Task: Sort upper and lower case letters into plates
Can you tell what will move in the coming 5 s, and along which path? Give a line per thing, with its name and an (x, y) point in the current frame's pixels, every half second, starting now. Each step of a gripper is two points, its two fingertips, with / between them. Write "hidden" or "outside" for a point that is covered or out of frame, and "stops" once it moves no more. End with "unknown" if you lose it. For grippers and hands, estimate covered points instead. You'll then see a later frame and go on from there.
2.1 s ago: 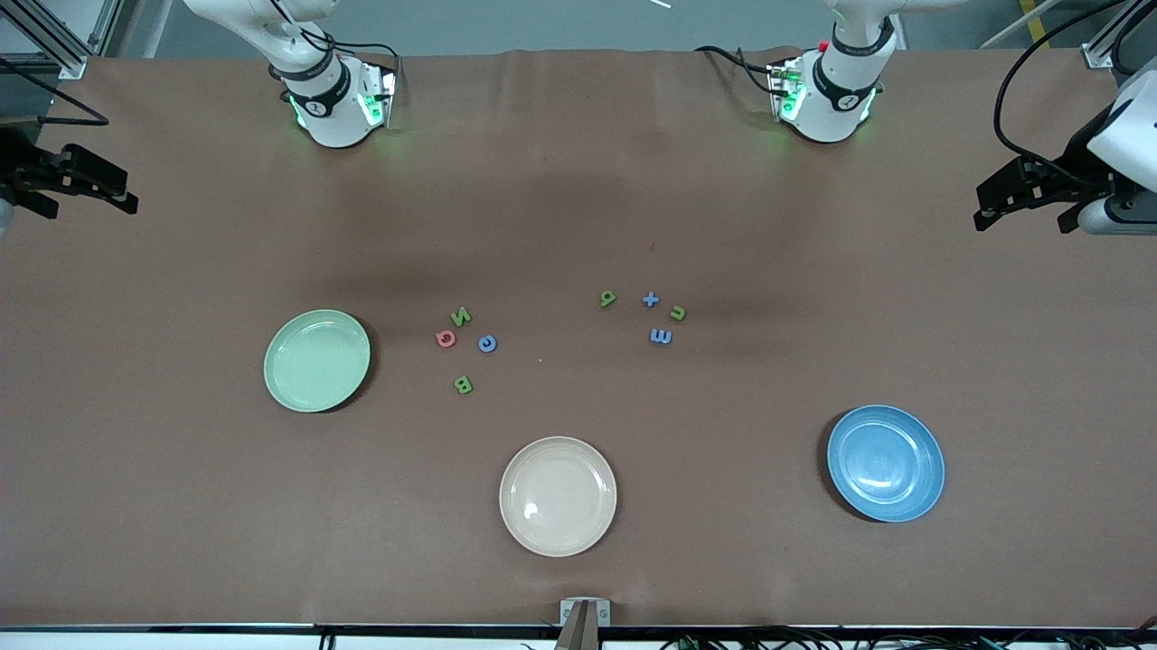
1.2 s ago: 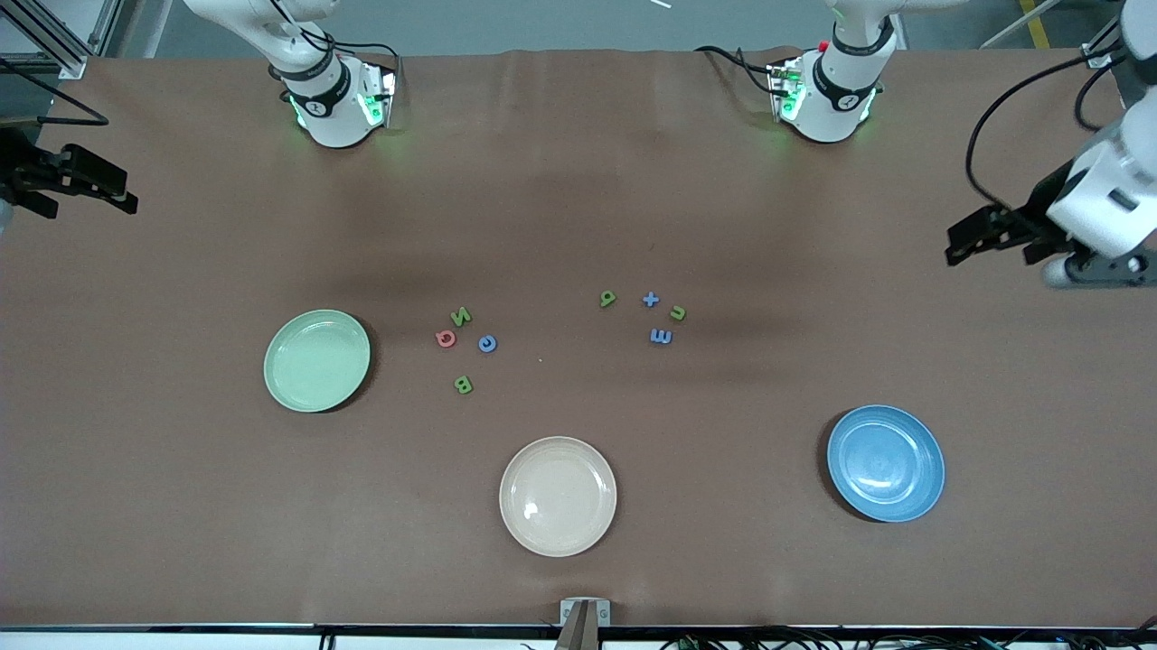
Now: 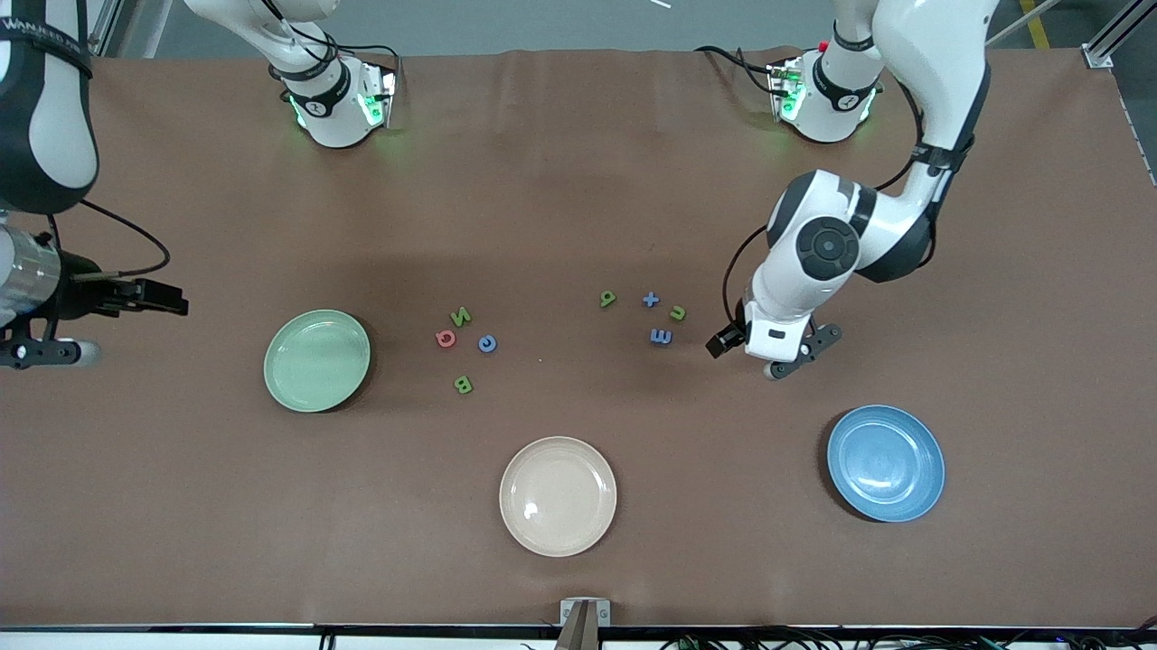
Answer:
green letter u: (678, 312) (678, 312) (678, 312) hidden hidden hidden hidden hidden hidden hidden (891, 433)
robot's left gripper: (719, 351)/(754, 326) (676, 329)/(702, 302) (676, 313)/(694, 291) (672, 321)/(688, 299) (672, 322)/(680, 311) (723, 357)/(730, 347) (841, 397)/(849, 388) (891, 424)/(900, 415) (887, 448)/(904, 431) (803, 431)/(839, 398) (709, 400)/(737, 362)
robot's right gripper: (123, 310)/(185, 308) (222, 343)/(275, 360) (342, 362)/(389, 379) (417, 375)/(463, 383) (430, 384)/(470, 387) (439, 382)/(475, 384) (445, 380)/(479, 381) (450, 382)/(475, 382) (452, 383)/(466, 383) (394, 378)/(408, 377) (327, 355)/(341, 354)

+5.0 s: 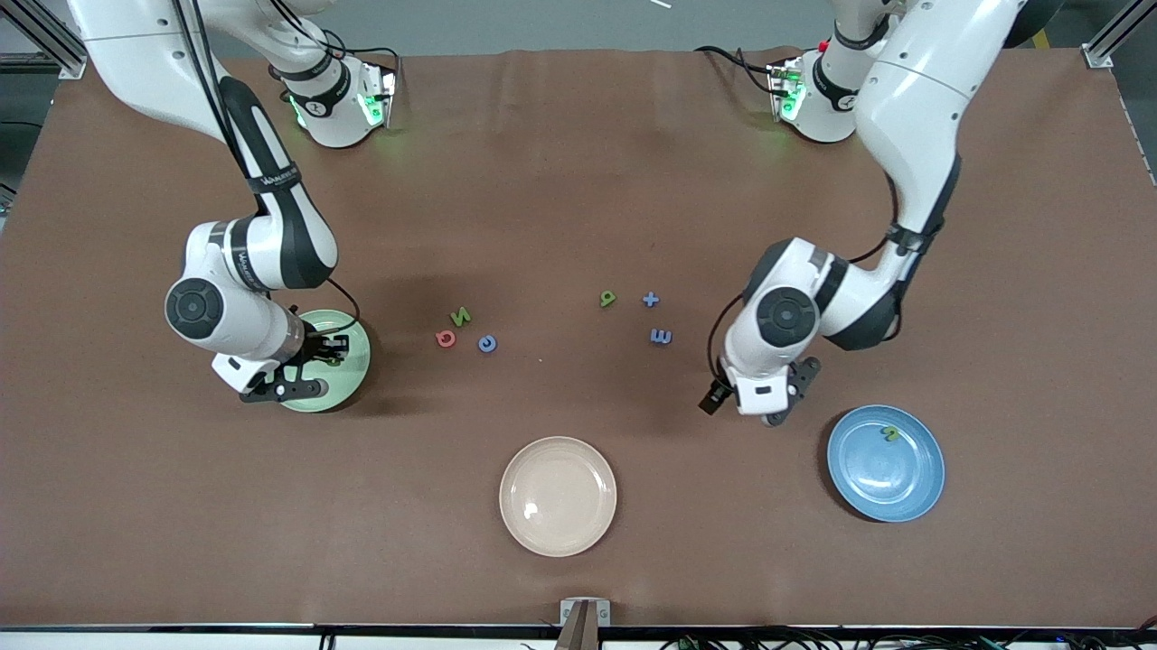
blue letter m: (660, 336) (660, 336) (660, 336) (660, 336) (680, 354) (791, 406) (871, 429) (859, 445) stops
robot's left gripper: (710, 401)/(737, 362) (669, 375)/(687, 335) (660, 360)/(673, 322) (655, 350)/(663, 326) (674, 361)/(678, 349) (782, 419)/(788, 407) (881, 442)/(888, 431) (838, 440)/(859, 413) (774, 382)/(810, 350) (700, 331)/(739, 307) (650, 304)/(682, 280)
robot's right gripper: (327, 355)/(341, 354) (330, 343)/(343, 342) (321, 340)/(339, 339) (300, 342)/(346, 339) (311, 347)/(358, 347) (365, 343)/(411, 350) (422, 344)/(464, 355) (423, 339)/(457, 349) (427, 336)/(459, 345) (435, 334)/(460, 341) (432, 333)/(451, 339)

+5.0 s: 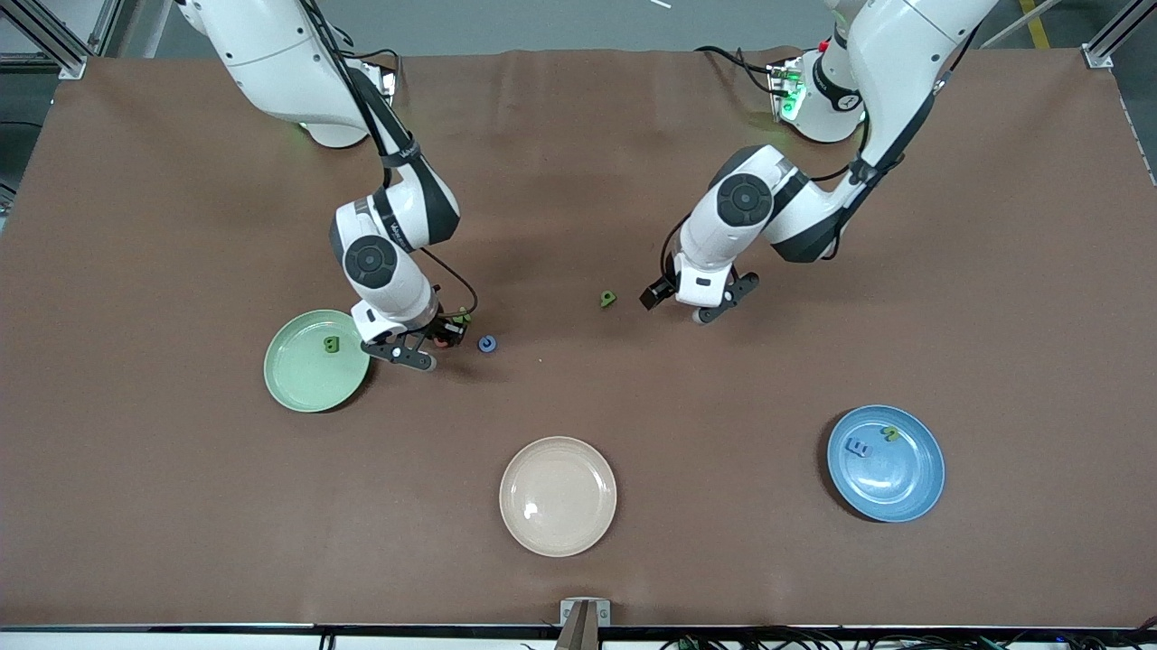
red round letter: (443, 339) hidden hidden (307, 358) hidden (307, 358) (307, 358) (307, 358) (307, 358) (307, 358) hidden
blue letter x: hidden (651, 300) hidden hidden hidden hidden hidden hidden hidden hidden (877, 433)
robot's left gripper: (650, 304)/(682, 280) (638, 300)/(662, 279) (637, 310)/(656, 292) (641, 309)/(653, 297) (645, 319)/(653, 310) (677, 369)/(686, 359) (764, 413)/(775, 403) (837, 432)/(850, 425) (866, 433)/(880, 428) (857, 442)/(895, 426) (727, 399)/(767, 378)
robot's right gripper: (432, 333)/(451, 339) (325, 349)/(347, 351) (290, 357)/(311, 358) (292, 354)/(324, 355) (344, 339)/(390, 345) (427, 318)/(472, 312) (434, 324)/(476, 309) (437, 325)/(474, 310) (442, 325)/(471, 313) (450, 323)/(465, 317) (395, 341)/(412, 336)

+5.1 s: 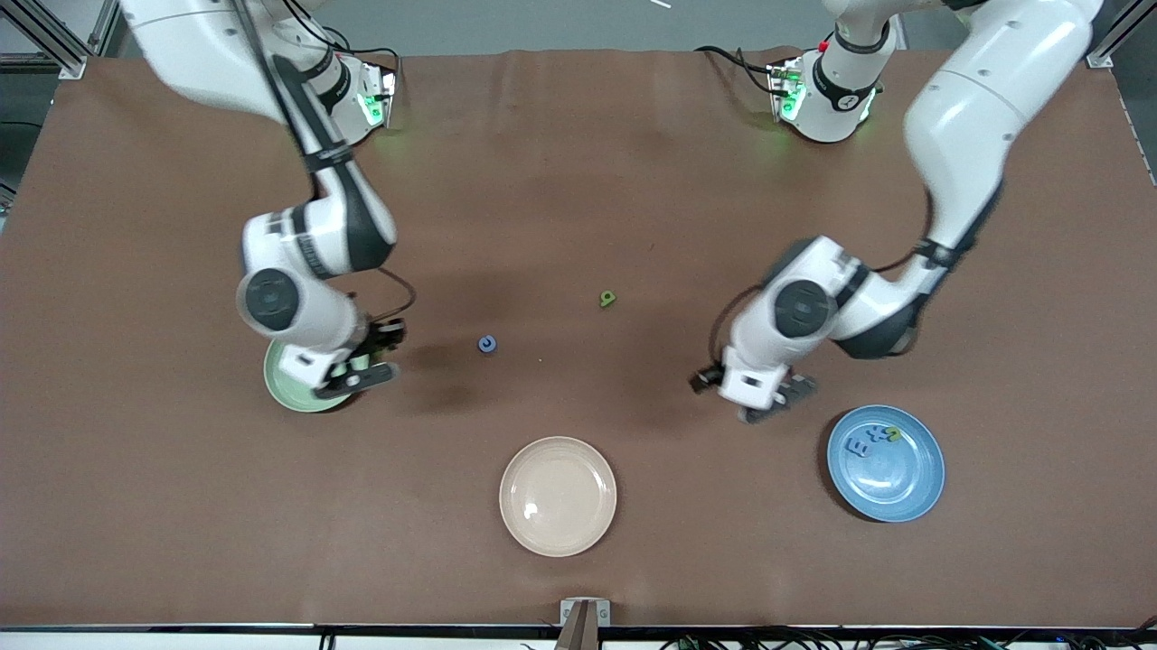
green letter p: (607, 298) (607, 298) hidden hidden hidden hidden hidden hidden hidden hidden (909, 468)
robot's left gripper: (704, 386)/(743, 365) (606, 323)/(638, 298) (601, 311)/(625, 281) (601, 309)/(622, 283) (599, 308)/(619, 284) (597, 311)/(615, 289) (600, 315)/(610, 302) (654, 381)/(665, 366) (792, 440)/(805, 425) (874, 447)/(888, 435) (903, 452)/(923, 443)
robot's right gripper: (376, 348)/(393, 343) (300, 365)/(317, 360) (339, 361)/(354, 357) (330, 349)/(367, 339) (399, 335)/(446, 340) (462, 340)/(501, 349) (479, 338)/(514, 345) (476, 338)/(505, 342) (480, 342)/(496, 344) (410, 363)/(428, 364) (310, 374)/(328, 372)

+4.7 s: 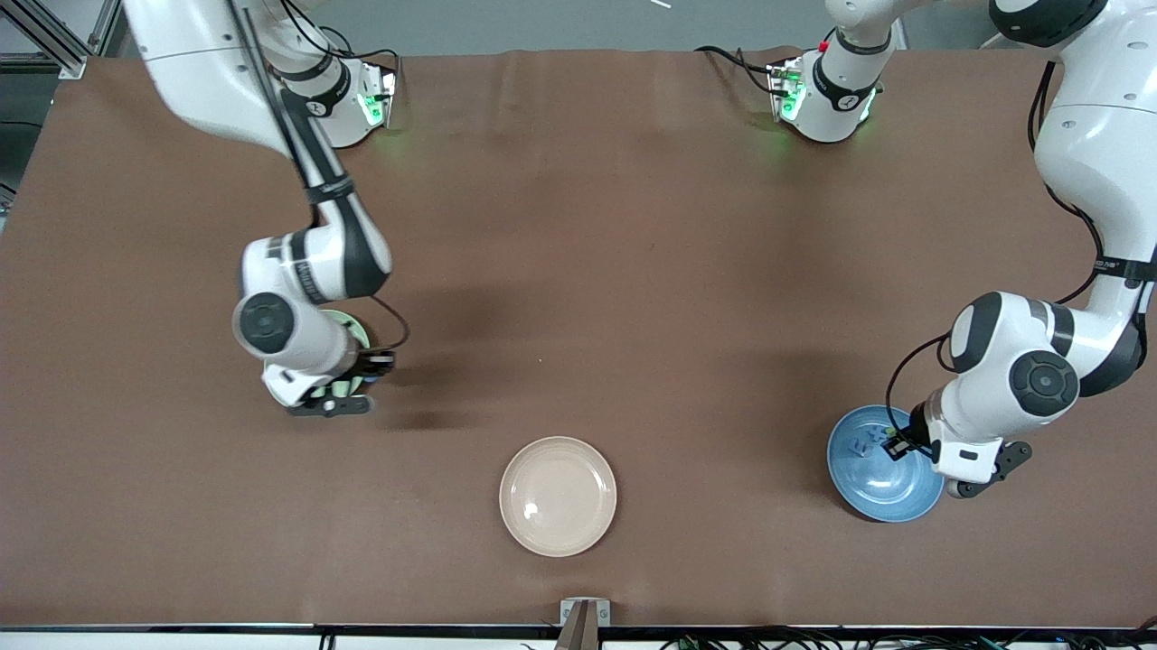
robot's left gripper: (889, 447)/(905, 436) (905, 458)/(936, 446) (926, 449)/(981, 434) (997, 385)/(1065, 371) (1012, 309)/(1091, 299) (990, 243)/(1066, 236) (973, 218)/(1047, 212) stops
robot's right gripper: (365, 369)/(383, 369) (308, 370)/(326, 368) (318, 363)/(336, 361) (297, 369)/(343, 364) (266, 366)/(316, 360) (174, 351)/(232, 347) (122, 362)/(186, 360) (118, 360)/(183, 358) (114, 345)/(179, 342) (101, 319)/(168, 315) (85, 279)/(152, 276)

